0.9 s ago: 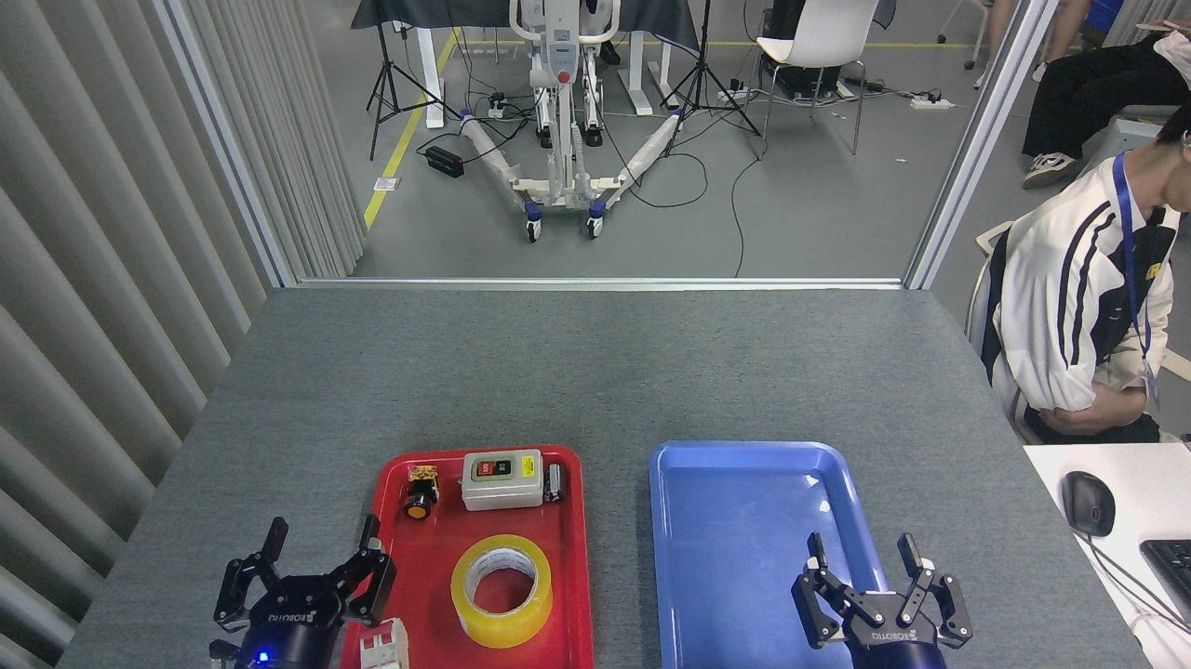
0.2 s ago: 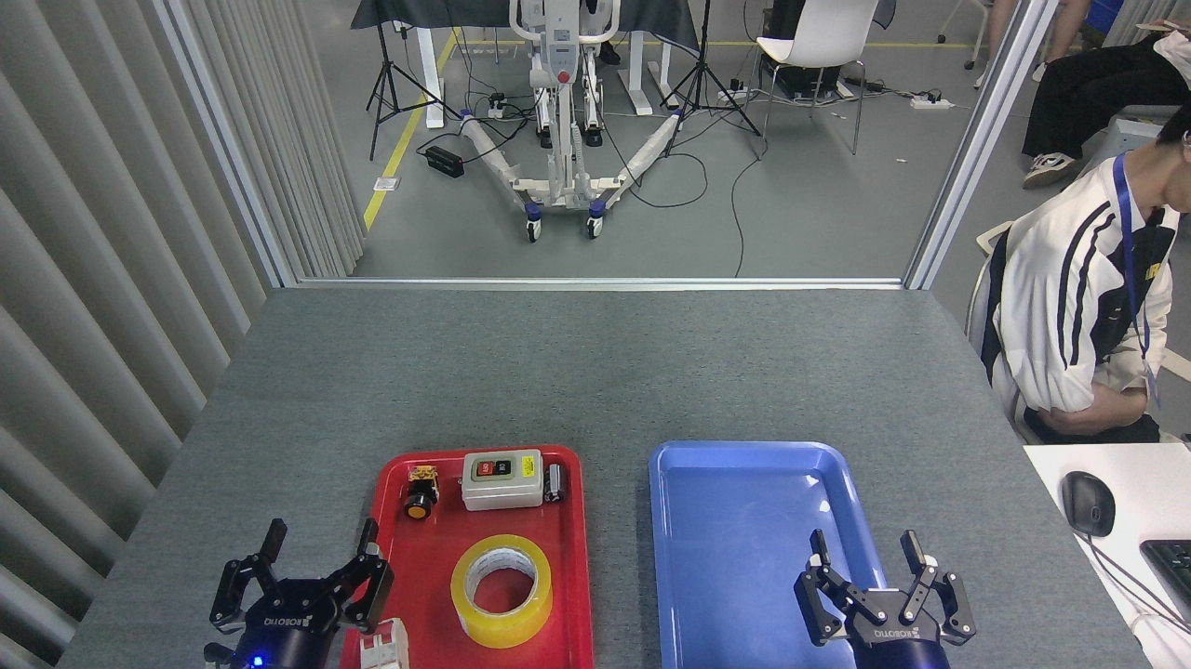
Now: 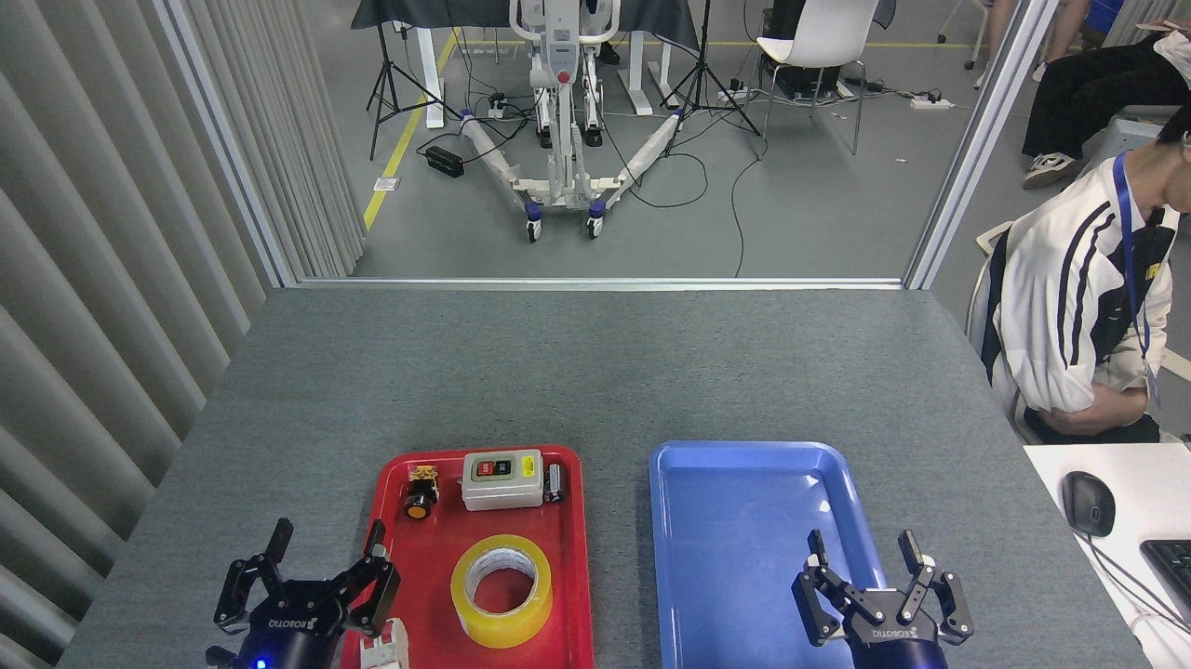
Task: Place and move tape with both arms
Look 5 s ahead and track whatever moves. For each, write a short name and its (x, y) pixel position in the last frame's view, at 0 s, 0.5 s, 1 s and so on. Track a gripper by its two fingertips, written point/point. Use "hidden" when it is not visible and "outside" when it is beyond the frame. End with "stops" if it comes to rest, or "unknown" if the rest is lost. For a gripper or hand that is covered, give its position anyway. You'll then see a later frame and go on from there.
yellow tape roll: (502, 591) (502, 591) (502, 591) (502, 591) (510, 592) (557, 560) (615, 526) (645, 547) (680, 571) (696, 572) (753, 580)
robot's left gripper: (296, 516)/(381, 519) (389, 518)/(459, 538) (407, 538)/(473, 559) (413, 549)/(478, 569) (460, 574)/(465, 576) (542, 537)/(542, 537) (605, 499)/(605, 499) (625, 532)/(625, 532) (663, 548)/(663, 548) (677, 551)/(677, 552) (652, 546)/(686, 587)
robot's right gripper: (896, 532)/(813, 534) (894, 532)/(810, 534) (893, 532)/(810, 535) (890, 533)/(807, 535) (884, 535)/(802, 538) (886, 534)/(803, 538) (835, 531)/(760, 568) (770, 569)/(710, 640) (718, 579)/(660, 650) (678, 594)/(662, 615) (705, 589)/(696, 599)

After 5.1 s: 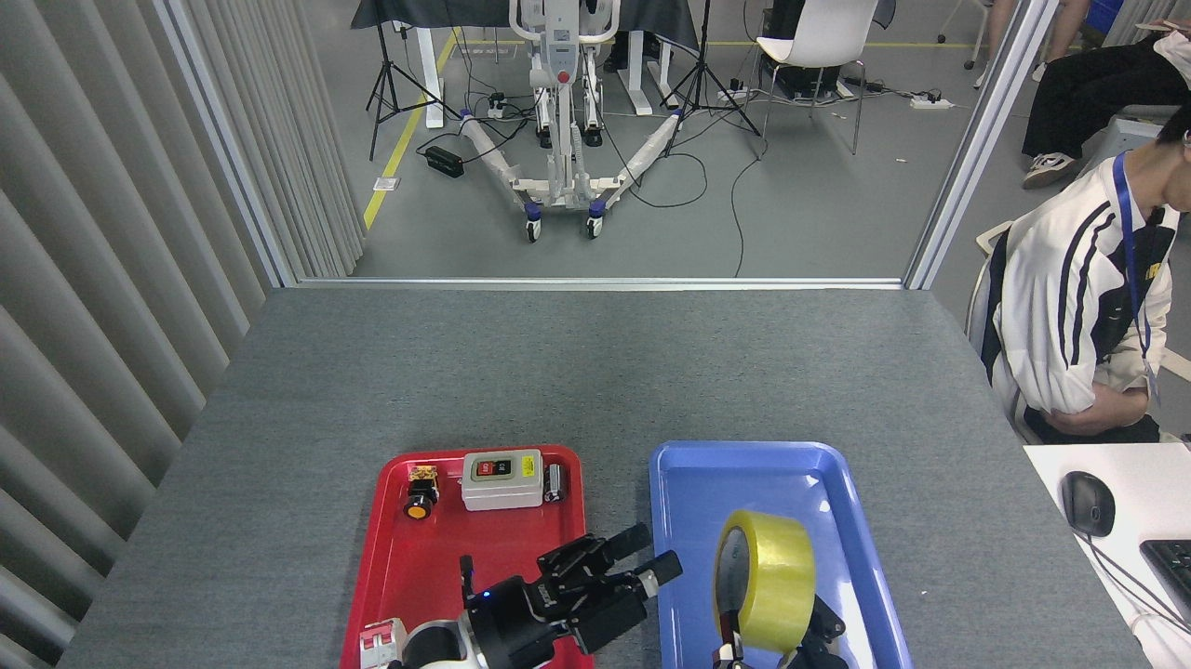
yellow tape roll: (765, 582) (837, 556) (863, 530) (889, 530) (848, 543) (820, 546) (818, 542) (787, 564) stops
robot's left gripper: (644, 534)/(677, 572) (441, 471)/(461, 456) (361, 500)/(425, 505) (313, 528)/(398, 530) (306, 543)/(389, 539) (306, 543)/(389, 539) (309, 540)/(392, 537) (307, 531)/(391, 528) (312, 516)/(396, 515) (327, 507)/(410, 512) (323, 507)/(406, 512)
robot's right gripper: (713, 590)/(704, 599) (781, 559)/(781, 559) (817, 534)/(817, 534) (846, 532)/(846, 532) (831, 550)/(788, 580) (848, 541)/(783, 578) (860, 532)/(791, 563) (848, 508)/(775, 530) (845, 530)/(769, 538) (874, 524)/(792, 527) (888, 527)/(804, 525)

